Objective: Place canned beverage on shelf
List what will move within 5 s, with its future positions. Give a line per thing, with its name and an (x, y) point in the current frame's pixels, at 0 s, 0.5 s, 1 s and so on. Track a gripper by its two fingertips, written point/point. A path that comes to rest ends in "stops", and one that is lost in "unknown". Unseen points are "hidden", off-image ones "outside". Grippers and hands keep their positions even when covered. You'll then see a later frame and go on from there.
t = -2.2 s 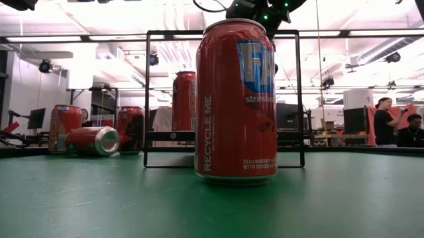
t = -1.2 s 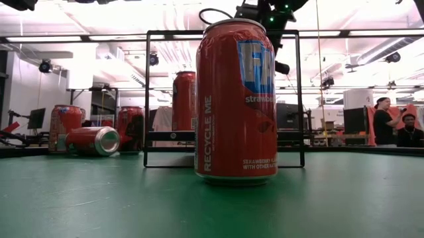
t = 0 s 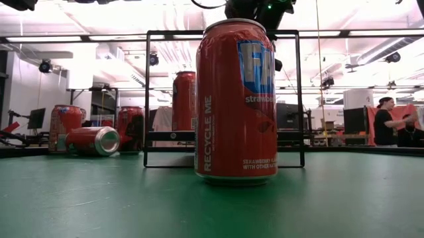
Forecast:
right gripper: (221, 86)/(258, 86) (222, 88)/(259, 88) (221, 89)/(259, 89) (221, 89)/(258, 89) (218, 89)/(260, 89) (214, 89)/(262, 89) (212, 85)/(264, 85) (212, 70)/(264, 70) (212, 53)/(264, 53) outside outside

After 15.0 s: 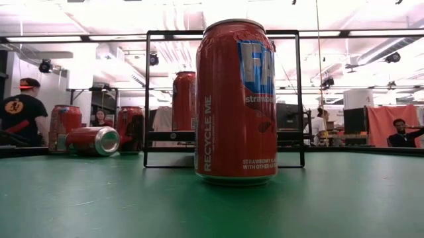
red Fanta can: hidden (237, 1) (236, 2) (236, 3) (235, 4) (226, 3) (221, 2) (217, 2) (215, 2) (212, 1) hidden

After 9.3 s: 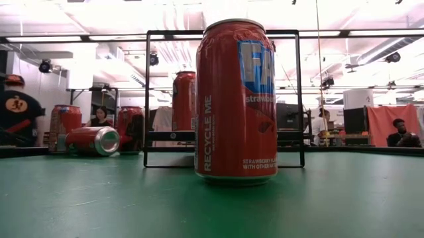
red Fanta can: hidden hidden hidden (257, 30) (256, 40) (257, 42) (272, 39) (287, 54) (283, 72) (277, 84) (275, 87)
right gripper: outside outside outside (247, 19)/(262, 38) (246, 27)/(262, 47) (246, 28)/(263, 48) (262, 24)/(275, 43) (279, 39)/(289, 56) (276, 58)/(284, 72) (270, 69)/(277, 82) (268, 72)/(276, 85)

